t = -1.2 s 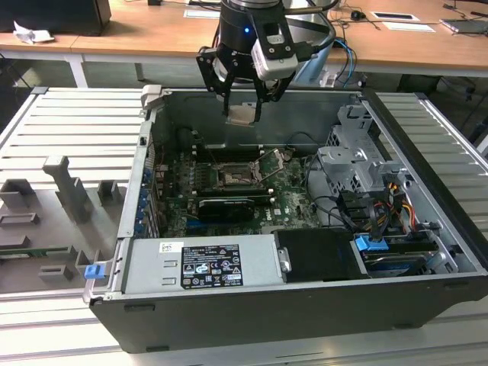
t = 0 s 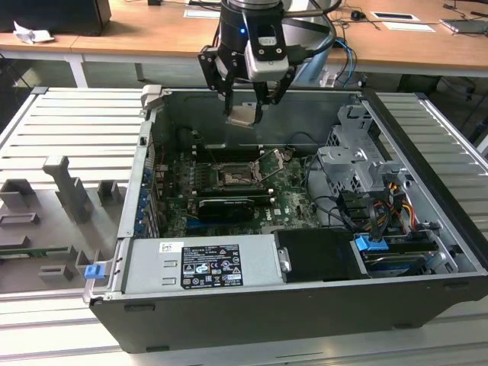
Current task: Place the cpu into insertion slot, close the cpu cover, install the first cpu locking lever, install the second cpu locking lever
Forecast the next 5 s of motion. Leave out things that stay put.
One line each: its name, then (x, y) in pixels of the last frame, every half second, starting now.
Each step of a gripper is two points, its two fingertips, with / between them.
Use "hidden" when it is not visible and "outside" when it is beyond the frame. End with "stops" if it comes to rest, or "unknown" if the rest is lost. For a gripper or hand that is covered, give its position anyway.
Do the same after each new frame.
square silver CPU: (242, 117) (242, 117) (243, 118) (244, 119) (245, 122) (245, 124) (245, 126) (245, 129) (245, 131) (245, 132) (244, 135)
gripper: (256, 123)/(230, 117) (256, 124)/(231, 117) (256, 126)/(233, 118) (257, 129)/(235, 118) (257, 131)/(236, 120) (256, 135)/(239, 121) (256, 137)/(240, 123) (255, 141)/(241, 126) (255, 143)/(243, 127) (254, 144)/(244, 129) (251, 147)/(242, 131)

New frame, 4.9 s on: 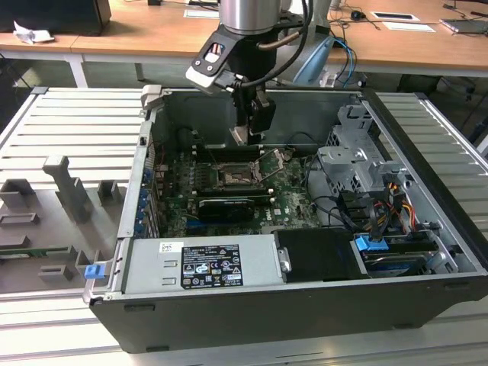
square silver CPU: (244, 134) (243, 137) (241, 140) (241, 143) (240, 145) (240, 148) (239, 149) stops
gripper: (252, 146)/(243, 130) (250, 150)/(241, 134) (249, 152)/(242, 135) (247, 155)/(242, 138) (245, 159)/(241, 142) (244, 161)/(240, 144) (244, 162)/(240, 146) stops

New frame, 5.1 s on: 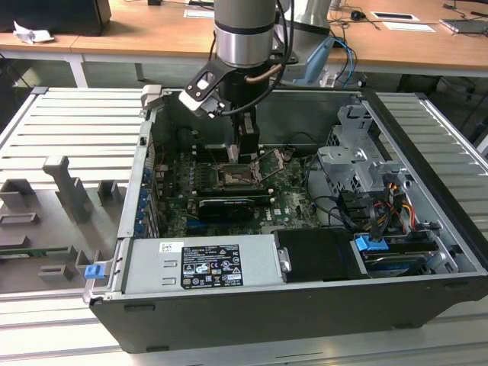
square silver CPU: (239, 153) (238, 157) (238, 161) (237, 163) (237, 164) (237, 166) (237, 168) (237, 169) stops
gripper: (244, 165)/(240, 149) (243, 167)/(239, 151) (242, 173)/(239, 157) (241, 175)/(238, 159) (240, 176)/(238, 160) (240, 177)/(237, 161) (239, 180)/(237, 164) (239, 180)/(236, 165) (238, 182)/(236, 166) stops

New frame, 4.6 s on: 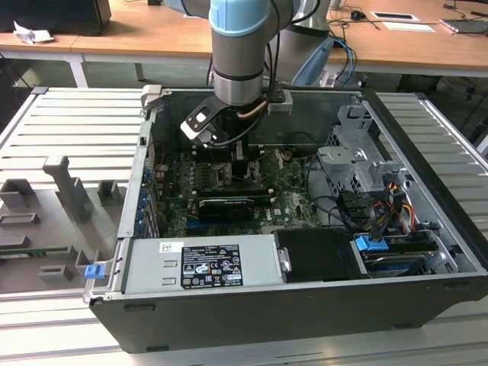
metal CPU socket cover: (268, 165) (268, 165) (268, 165) (268, 165) (268, 165) (268, 165) (268, 165) (266, 165) (260, 164) stops

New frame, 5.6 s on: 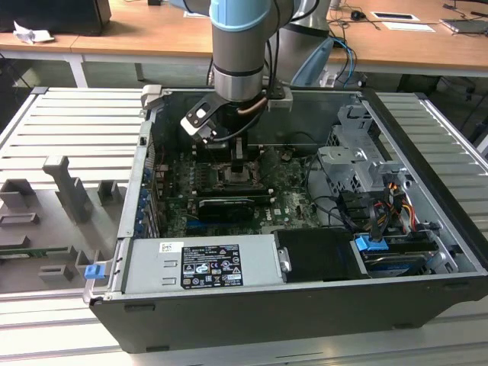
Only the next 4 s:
gripper: (237, 176)/(237, 171) (237, 173)/(237, 173) (237, 172)/(237, 172) (237, 170)/(237, 170) (238, 164)/(238, 164) (238, 157)/(238, 156) (242, 153)/(242, 153) (254, 153)/(254, 153) (264, 153)/(264, 153)

